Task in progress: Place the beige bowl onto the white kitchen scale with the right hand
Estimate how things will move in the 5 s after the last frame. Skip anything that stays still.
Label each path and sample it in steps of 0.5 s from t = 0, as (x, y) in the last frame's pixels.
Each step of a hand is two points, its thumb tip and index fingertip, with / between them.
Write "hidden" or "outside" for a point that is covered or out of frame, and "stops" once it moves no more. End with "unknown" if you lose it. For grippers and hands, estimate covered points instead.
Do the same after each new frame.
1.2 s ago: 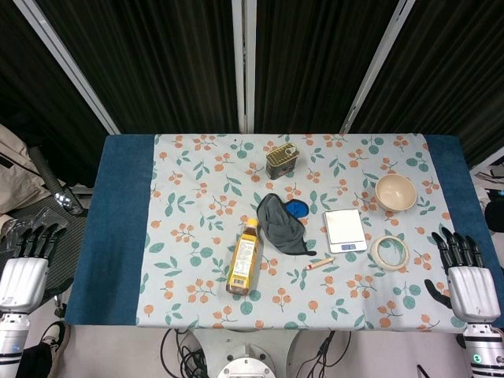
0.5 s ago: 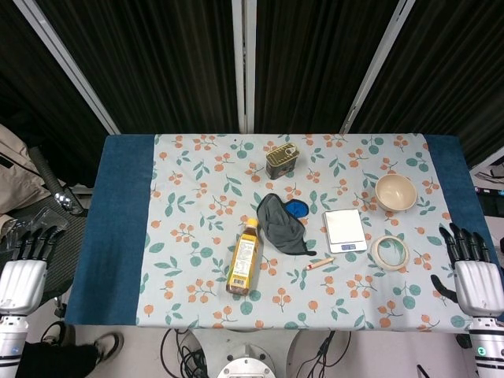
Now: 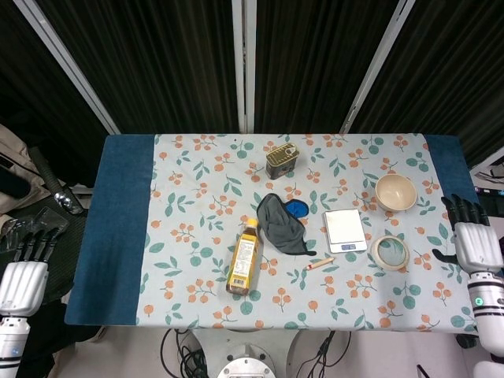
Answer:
beige bowl: (395, 193) (395, 193) (395, 193) (395, 193) (395, 193) (393, 194) (384, 193) (359, 207) (349, 215) stops
right robot hand: (434, 250)/(443, 198) (417, 223)/(426, 172) (404, 214)/(411, 168) (388, 212)/(392, 167) (384, 214)/(388, 170) (384, 210)/(387, 173) (377, 210)/(378, 172) (357, 226)/(349, 186) (349, 235)/(338, 195) (347, 237)/(335, 193) (357, 235)/(346, 184)

